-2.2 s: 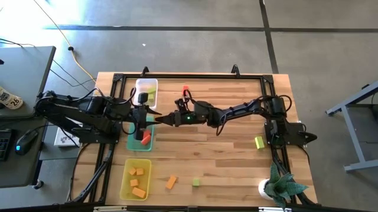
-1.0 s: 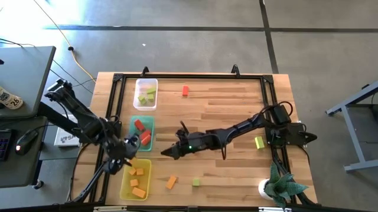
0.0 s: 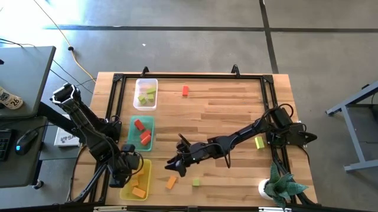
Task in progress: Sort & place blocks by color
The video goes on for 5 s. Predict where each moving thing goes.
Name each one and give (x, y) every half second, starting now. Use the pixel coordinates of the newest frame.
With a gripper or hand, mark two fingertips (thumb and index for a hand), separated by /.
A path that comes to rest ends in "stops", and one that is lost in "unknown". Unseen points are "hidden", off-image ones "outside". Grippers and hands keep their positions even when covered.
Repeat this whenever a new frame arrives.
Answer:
small green block: (196, 183) (196, 183) (196, 183) (196, 183) (196, 183) (196, 183) (196, 183) (196, 183) hidden hidden (185, 121)
robot's left gripper: (132, 168)/(130, 175) (133, 170)/(131, 178) (136, 171)/(135, 179) (137, 170)/(136, 178) (138, 169)/(137, 178) (139, 168)/(139, 176) (141, 167)/(141, 175) (149, 163)/(149, 171) (160, 148)/(160, 156) (169, 126)/(168, 135) (170, 111)/(170, 119)
robot's right gripper: (165, 168)/(167, 163) (177, 181)/(178, 174) (189, 187)/(189, 178) (196, 185)/(196, 175) (197, 186)/(196, 176) (197, 186)/(197, 176) (196, 185)/(196, 177) (195, 183)/(195, 179) (191, 169)/(192, 165) (186, 142)/(187, 139) (184, 122)/(186, 119)

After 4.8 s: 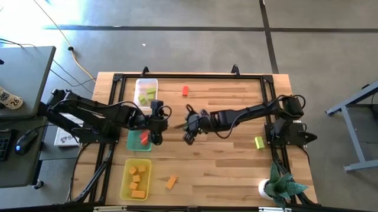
small green block: (185, 127) (185, 111) (190, 90) (184, 87) (181, 88) (180, 91) (179, 92) (175, 91) hidden hidden hidden
robot's left gripper: (170, 116)/(169, 124) (175, 105)/(175, 114) (178, 92)/(180, 100) (179, 85)/(183, 93) (179, 84)/(182, 93) (181, 87)/(184, 95) (182, 88)/(184, 94) (181, 89)/(183, 94) (161, 81)/(163, 85) (148, 82)/(150, 85) (147, 91)/(149, 94)
robot's right gripper: (184, 129)/(186, 126) (183, 114)/(186, 111) (188, 92)/(190, 90) (185, 87)/(187, 85) (180, 90)/(182, 89) (179, 93)/(182, 92) (178, 93)/(181, 91) (178, 93)/(182, 90) (180, 86)/(184, 82) (183, 84)/(188, 80) (191, 91)/(196, 87)

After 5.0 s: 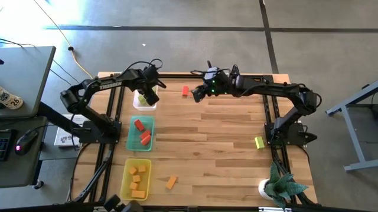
robot's right gripper: (191, 91)/(196, 87) (213, 111)/(220, 108) (230, 119)/(237, 116) (238, 121)/(246, 118) (249, 130)/(257, 127) (254, 139)/(262, 137) (256, 142)/(264, 141) (257, 143)/(265, 141) (256, 146)/(264, 143) (255, 148)/(260, 146) (232, 145)/(236, 144)

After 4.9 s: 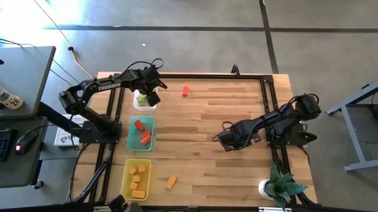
long green block: hidden hidden (188, 116) (182, 106) (181, 100) (180, 97) (178, 94) hidden hidden (149, 87) (149, 86)
robot's left gripper: (150, 90)/(153, 95) (161, 98)/(163, 104) (172, 108)/(171, 113) (182, 101)/(181, 105) (184, 96)/(183, 100) (184, 95)/(183, 98) (171, 87)/(173, 90) (147, 79)/(150, 81) (143, 79)/(147, 81) (142, 83)/(149, 85) (161, 75)/(168, 77)
robot's right gripper: (240, 147)/(244, 146) (208, 131)/(211, 129) (188, 121)/(190, 118) (182, 111)/(183, 109) (180, 105)/(182, 103) (181, 102)/(183, 99) (184, 91)/(188, 87) (189, 80)/(194, 75) (194, 76)/(199, 71) (194, 76)/(199, 72) (197, 71)/(203, 68)

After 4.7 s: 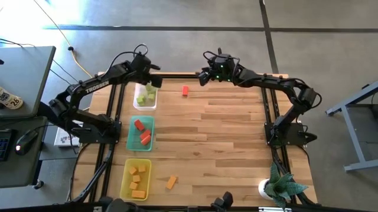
robot's left gripper: (150, 80)/(157, 82) (164, 74)/(170, 76) (153, 73)/(160, 76) (150, 78)/(157, 82) (139, 81)/(146, 86) (137, 80)/(144, 86) (138, 80)/(144, 86) (138, 79)/(144, 85) (139, 79)/(145, 85) (140, 78)/(146, 84) (152, 74)/(158, 79)
robot's right gripper: (196, 73)/(201, 70) (196, 71)/(202, 68) (193, 64)/(200, 61) (181, 68)/(188, 66) (179, 84)/(186, 82) (183, 90)/(190, 89) (181, 90)/(189, 89) (180, 75)/(188, 74) (181, 88)/(188, 88) (183, 88)/(191, 88) (187, 78)/(194, 78)

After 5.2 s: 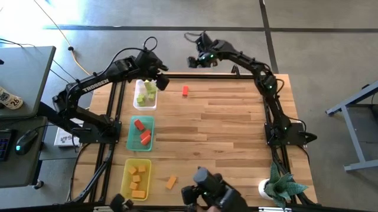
red block: (185, 91) (185, 91) (185, 91) (185, 91) (185, 91) (186, 91) (186, 91) (187, 92) (187, 93) (181, 96) (176, 98)
hand on the right: (200, 208)/(216, 204) (210, 199)/(229, 195) (215, 195)/(233, 191) (216, 193)/(234, 190) (216, 194)/(235, 190) (217, 195)/(235, 191) (217, 197)/(236, 192) (217, 199)/(236, 194) (217, 200)/(236, 195) (216, 201)/(235, 197) (216, 202)/(234, 198)
robot's left gripper: (159, 72)/(165, 77) (170, 75)/(177, 78) (178, 73)/(185, 75) (181, 74)/(188, 75) (184, 86)/(190, 87) (183, 90)/(189, 92) (184, 91)/(189, 92) (185, 93)/(188, 93) (185, 94)/(186, 94) (178, 99)/(180, 99) (173, 99)/(176, 100)
robot's right gripper: (190, 69)/(197, 69) (199, 54)/(206, 53) (202, 52)/(208, 51) (203, 52)/(210, 51) (203, 52)/(209, 51) (204, 54)/(210, 52) (204, 55)/(211, 54) (204, 57)/(210, 56) stops

